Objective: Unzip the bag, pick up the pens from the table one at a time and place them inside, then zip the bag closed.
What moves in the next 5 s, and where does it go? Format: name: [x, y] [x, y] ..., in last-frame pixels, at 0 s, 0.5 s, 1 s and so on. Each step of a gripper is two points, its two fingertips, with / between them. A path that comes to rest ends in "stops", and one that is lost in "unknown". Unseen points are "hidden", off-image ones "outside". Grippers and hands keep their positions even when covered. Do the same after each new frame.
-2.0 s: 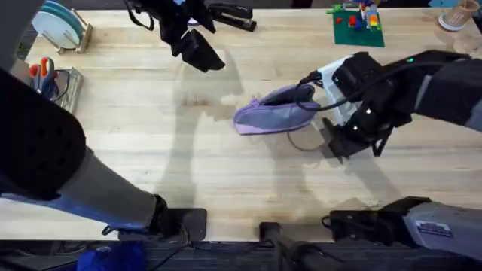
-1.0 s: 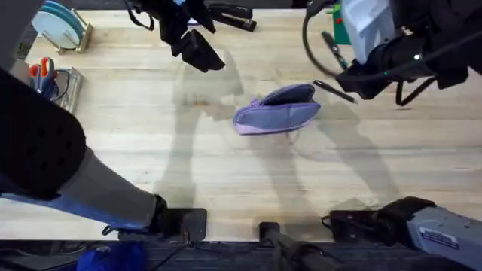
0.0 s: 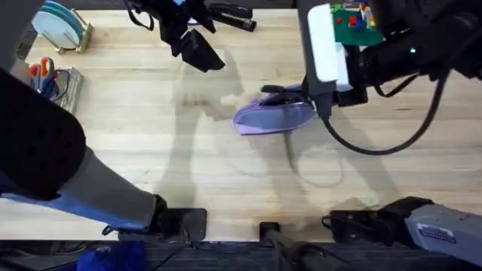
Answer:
black pen with green end: [288, 90] [285, 99] [284, 102] stops
robot's right gripper: [301, 95]/[301, 95] [304, 96]/[304, 96] [296, 101]/[296, 101] [291, 103]/[291, 103] [295, 114]/[281, 83] [296, 115]/[282, 83] [301, 104]/[295, 67] [299, 93]/[307, 55] [328, 56]/[358, 33] [329, 64]/[359, 44] [327, 75]/[355, 57]

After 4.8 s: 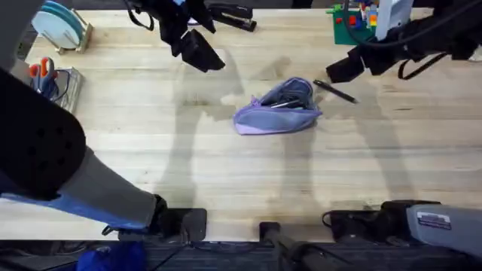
black pen with blue end: [335, 92] [335, 92] [335, 92] [335, 92] [335, 92] [337, 90] [340, 85] [346, 76] [357, 50] [338, 31] [317, 30]
robot's right gripper: [329, 69]/[358, 50] [321, 86]/[346, 71] [322, 96]/[345, 80] [323, 98]/[345, 84] [326, 96]/[343, 85] [334, 90]/[338, 88] [336, 88]/[336, 88] [344, 74]/[344, 74] [356, 47]/[356, 46] [334, 31]/[334, 31] [320, 31]/[320, 30]

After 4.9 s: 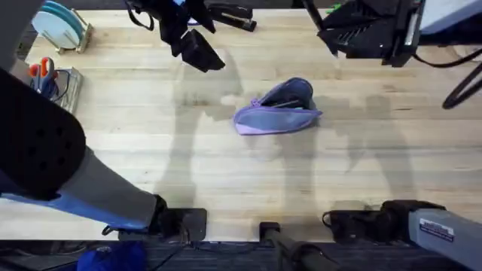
purple zippered pencil bag: [278, 109] [278, 109] [278, 109] [278, 109] [277, 110] [276, 110] [275, 111] [270, 110] stops
black pen with green end: [283, 104] [283, 104] [283, 104] hidden hidden hidden [282, 107] [278, 106] [273, 106] stops
black pen with blue end: [319, 26] [302, 60] [293, 83] [286, 98] [281, 103] [280, 105] [280, 106] [276, 107] [272, 108] stops
robot's right gripper: [322, 29]/[322, 29] [303, 63]/[303, 63] [295, 85]/[295, 85] [287, 100]/[287, 100] [282, 108]/[282, 108] [284, 116]/[280, 102] [286, 125]/[275, 92] [277, 124]/[265, 90] [272, 121]/[263, 85] [274, 95]/[278, 45] [280, 87]/[293, 37]

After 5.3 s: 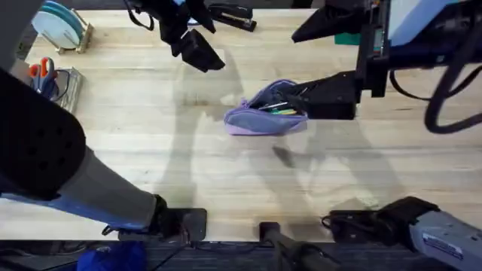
robot's left gripper: [215, 31]/[224, 61] [215, 31]/[224, 61] [213, 30]/[222, 60] [214, 27]/[224, 58] [210, 66]/[217, 115] [209, 102]/[220, 152] [213, 89]/[226, 130] [209, 80]/[223, 114] [209, 82]/[222, 116] [212, 95]/[224, 128] [222, 98]/[232, 129]
robot's right gripper: [280, 86]/[294, 38] [281, 85]/[298, 41] [283, 92]/[298, 48] [284, 90]/[300, 48] [286, 87]/[306, 45] stops

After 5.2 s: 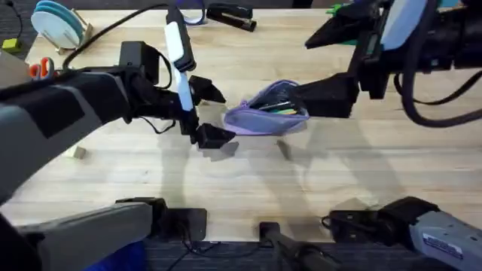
robot's right gripper: [286, 87]/[306, 45] [278, 85]/[301, 57] [256, 92]/[287, 81] [249, 81]/[281, 73] [241, 82]/[272, 70] [237, 79]/[267, 66] [231, 86]/[260, 74] [230, 102]/[256, 89] [231, 103]/[256, 91] [229, 106]/[254, 93] [234, 110]/[248, 102]

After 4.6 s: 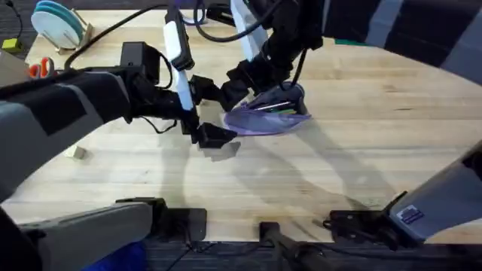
robot's left gripper: [227, 102]/[236, 130] [227, 102]/[236, 130] [227, 102]/[236, 130] [227, 102]/[236, 130] [227, 102]/[236, 130] [227, 102]/[236, 130] [227, 100]/[236, 129] [229, 86]/[238, 117] [234, 82]/[242, 115] [243, 84]/[248, 116] [251, 90]/[254, 114]
robot's right gripper: [228, 107]/[253, 94] [235, 109]/[245, 103] [238, 107]/[239, 107] [240, 107]/[240, 107] [251, 87]/[251, 87] stops

